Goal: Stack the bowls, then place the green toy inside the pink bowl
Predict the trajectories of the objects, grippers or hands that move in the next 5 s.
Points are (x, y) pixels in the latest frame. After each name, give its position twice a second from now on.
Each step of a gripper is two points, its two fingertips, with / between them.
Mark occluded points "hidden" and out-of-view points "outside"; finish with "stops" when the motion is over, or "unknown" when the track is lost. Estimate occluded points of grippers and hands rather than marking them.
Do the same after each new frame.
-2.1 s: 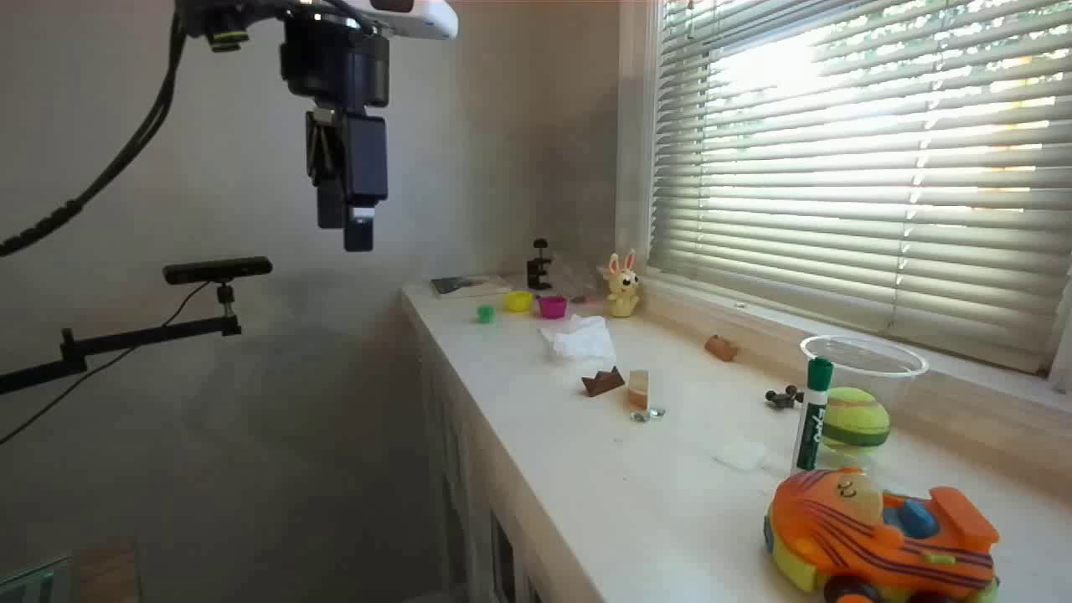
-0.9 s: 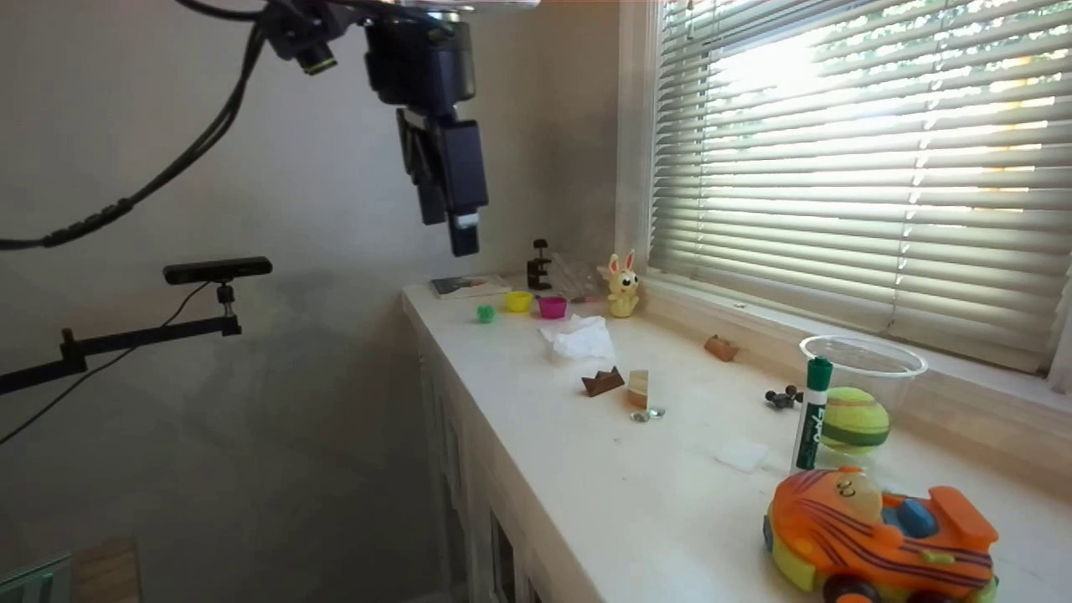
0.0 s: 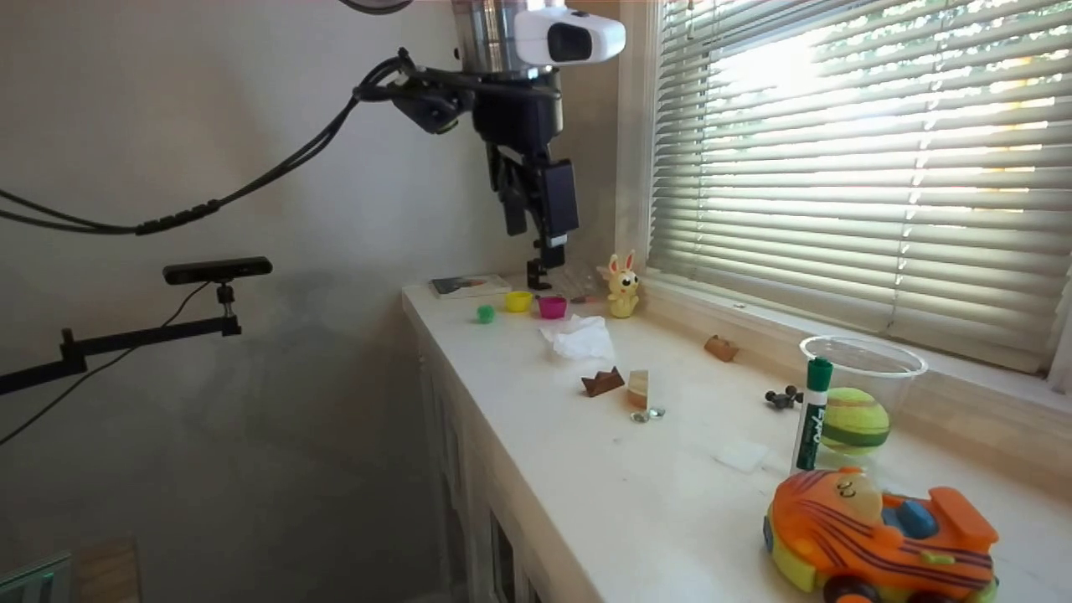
gripper: (553, 266)/(520, 236) (583, 264)/(532, 244) (606, 252)/(548, 243) (601, 248)/(547, 242) (602, 246)/(549, 241) (602, 248)/(549, 243) (604, 249)/(553, 245) (580, 255)/(533, 245) (574, 261)/(530, 250) (580, 268)/(535, 258) (570, 281)/(528, 273)

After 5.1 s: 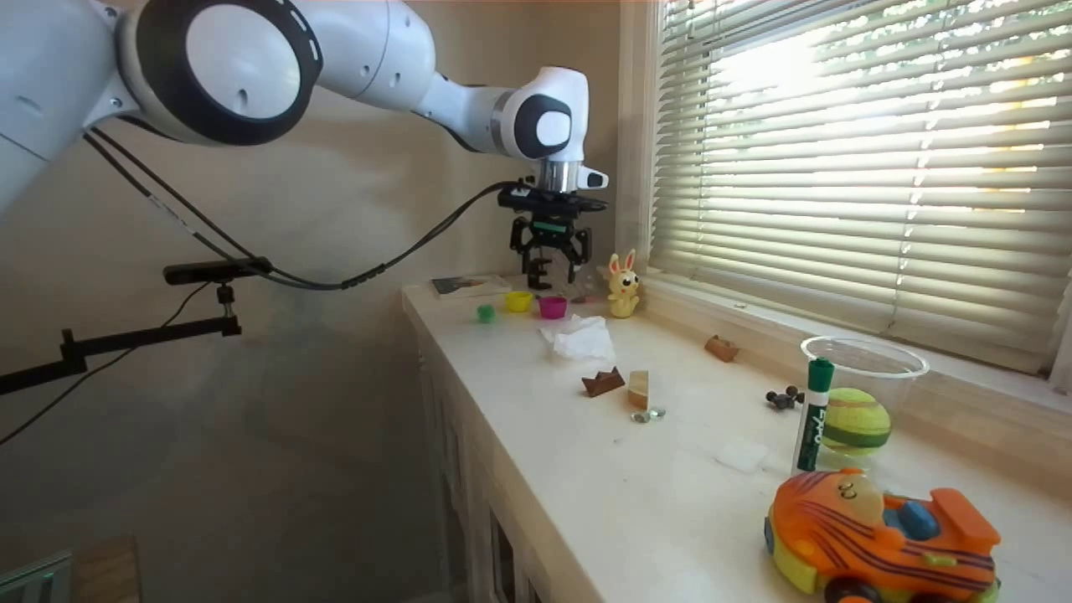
pink bowl: (553, 308) (553, 308) (553, 308) (553, 308) (553, 308) (553, 308) (554, 308) (553, 306) (543, 295) (529, 283) (527, 283)
gripper: (570, 282)/(528, 274) (577, 285)/(536, 278) (574, 292)/(534, 284) (571, 296)/(531, 289) (569, 300)/(530, 293) (569, 305)/(530, 297) (569, 309)/(534, 303) (566, 310)/(540, 305) (554, 293)/(528, 288) (541, 281)/(515, 277) (540, 283)/(514, 279)

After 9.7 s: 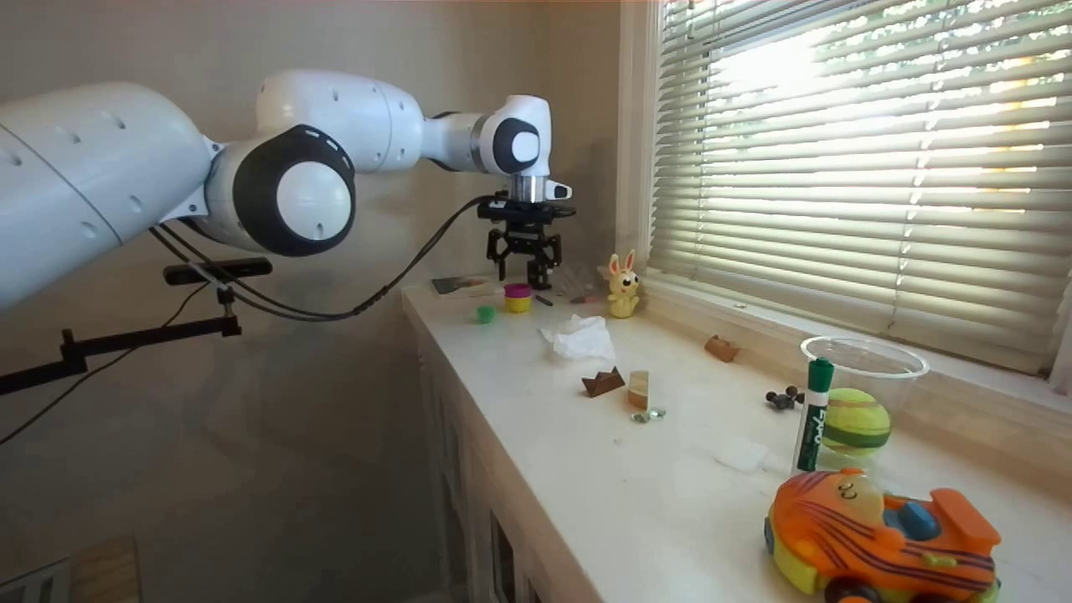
gripper: (543, 284)/(504, 280) (532, 282)/(499, 275) (517, 274)/(489, 266) (507, 284)/(480, 276) (497, 289)/(472, 283) (505, 308)/(479, 302) (507, 318)/(481, 311) (501, 314)/(477, 308) stops

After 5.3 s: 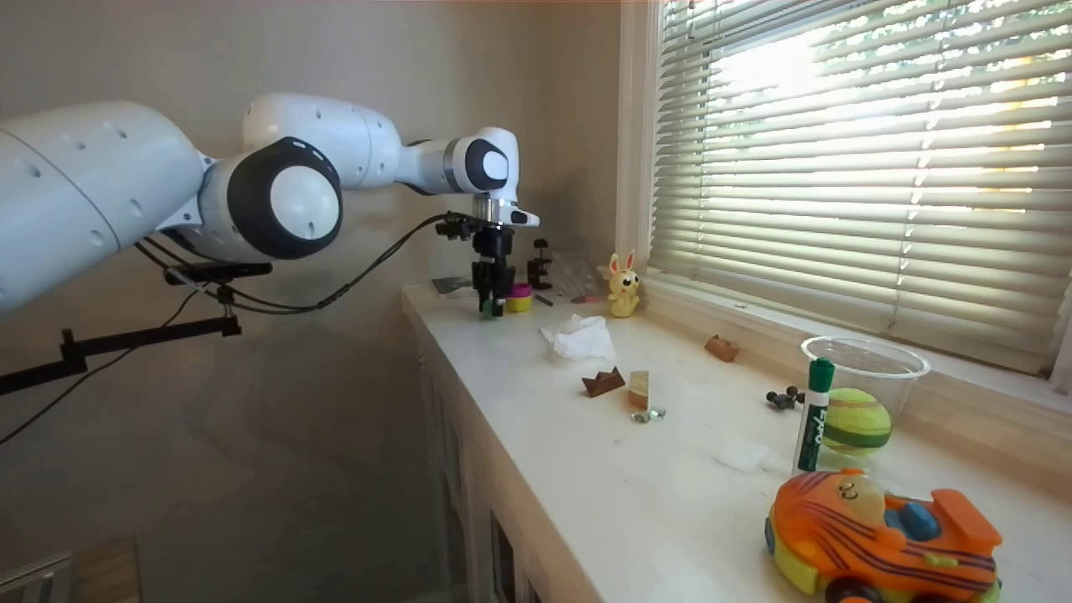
small green toy: (489, 310) (489, 302) (501, 287) (515, 272) (520, 267) (519, 274) (518, 284) stops
gripper: (497, 315)/(485, 311) (493, 310)/(487, 308) (502, 270)/(496, 269) (523, 266)/(517, 266) (528, 274)/(522, 273) (524, 278)/(517, 276) (521, 282)/(514, 280) (526, 280)/(508, 276) (520, 266)/(496, 261) (514, 243)/(499, 235) (509, 236)/(504, 228)

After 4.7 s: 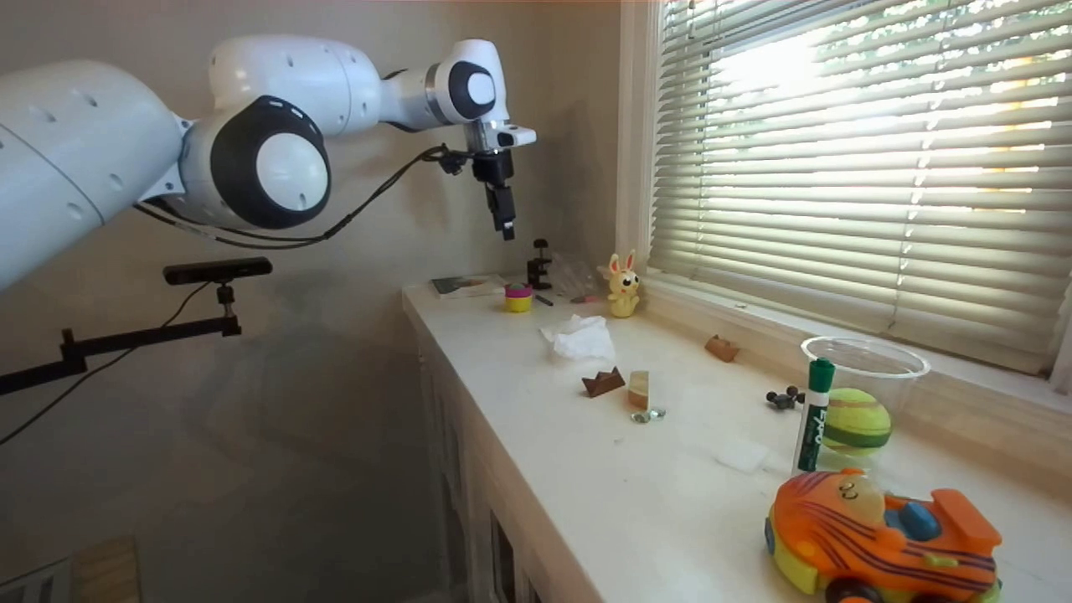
gripper: (509, 239)/(502, 230) (509, 236)/(505, 227) (498, 227)/(497, 220) (460, 209)/(477, 206) (458, 210)/(487, 203) (466, 217)/(496, 207) (466, 217)/(496, 207) (466, 217)/(496, 207) (466, 217)/(496, 207) (468, 218)/(499, 209) (434, 216)/(471, 210)

